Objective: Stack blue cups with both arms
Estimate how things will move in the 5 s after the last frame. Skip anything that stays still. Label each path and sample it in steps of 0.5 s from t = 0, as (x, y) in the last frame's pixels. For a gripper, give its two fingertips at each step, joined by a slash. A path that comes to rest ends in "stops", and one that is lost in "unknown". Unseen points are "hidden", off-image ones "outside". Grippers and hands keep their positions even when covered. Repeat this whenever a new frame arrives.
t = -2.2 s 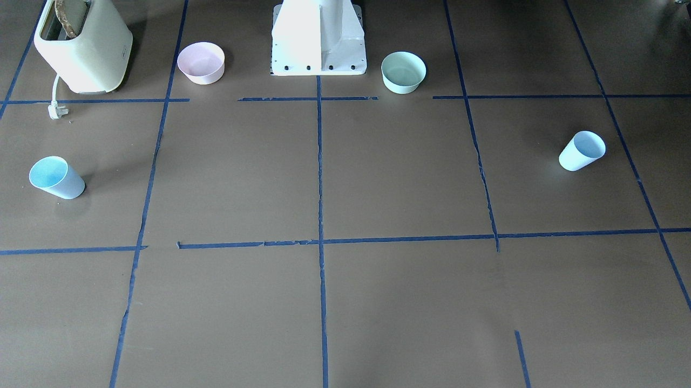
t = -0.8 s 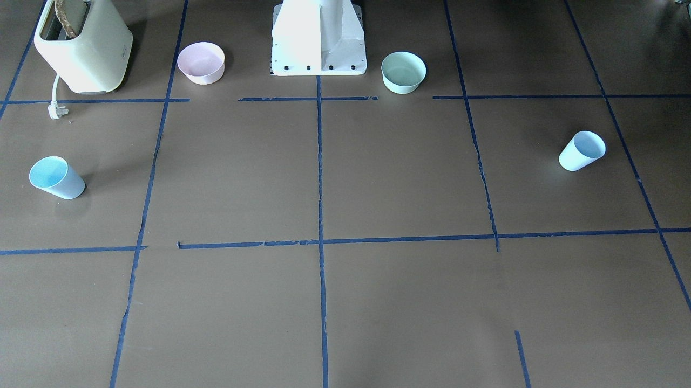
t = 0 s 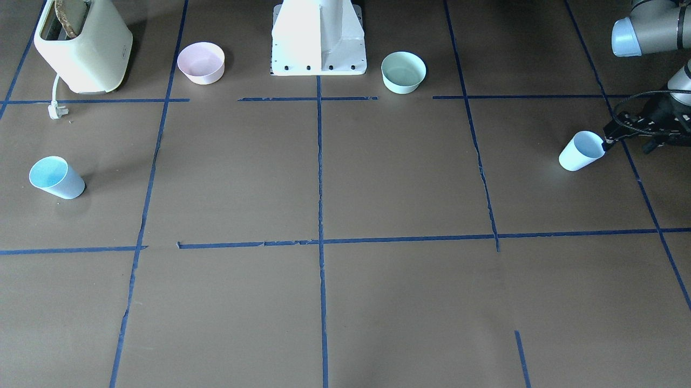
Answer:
pale blue cup: (582, 151) (582, 151) (581, 151) (564, 154) (547, 157) (508, 158) (422, 157) (337, 155) (323, 159) stops
robot's left gripper: (639, 153)/(603, 150) (627, 155)/(592, 152) (615, 155)/(587, 152) (591, 151)/(588, 150) (570, 146)/(568, 145) (526, 164)/(525, 164) (413, 159)/(412, 159) (344, 149)/(342, 149) (336, 154)/(334, 154) (344, 152)/(324, 154) (393, 140)/(354, 141)

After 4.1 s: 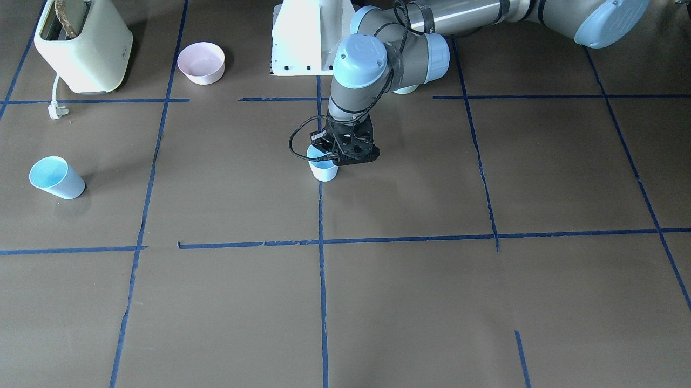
robot's left gripper: (337, 155)/(333, 155) (351, 149)/(321, 151) (422, 140)/(382, 138) (586, 147)/(543, 138) outside/(680, 118) outside stops
robot's right gripper: outside outside outside outside outside outside (3, 150)/outside (31, 170)/outside (49, 172)/(10, 176) (53, 181)/(33, 184) (53, 183)/(51, 184)

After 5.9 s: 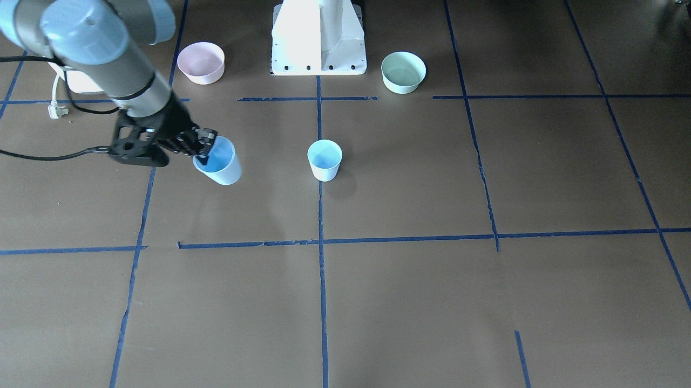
blue cup: (218, 161) (300, 138) (314, 143) (320, 152) (324, 156) stops
robot's right gripper: (201, 163)/(200, 163) (291, 137)/(289, 137) (312, 139)/(311, 139) (316, 139)/(308, 137) (317, 146)/(281, 140) (210, 185)/(164, 184) (36, 190)/outside outside outside stops

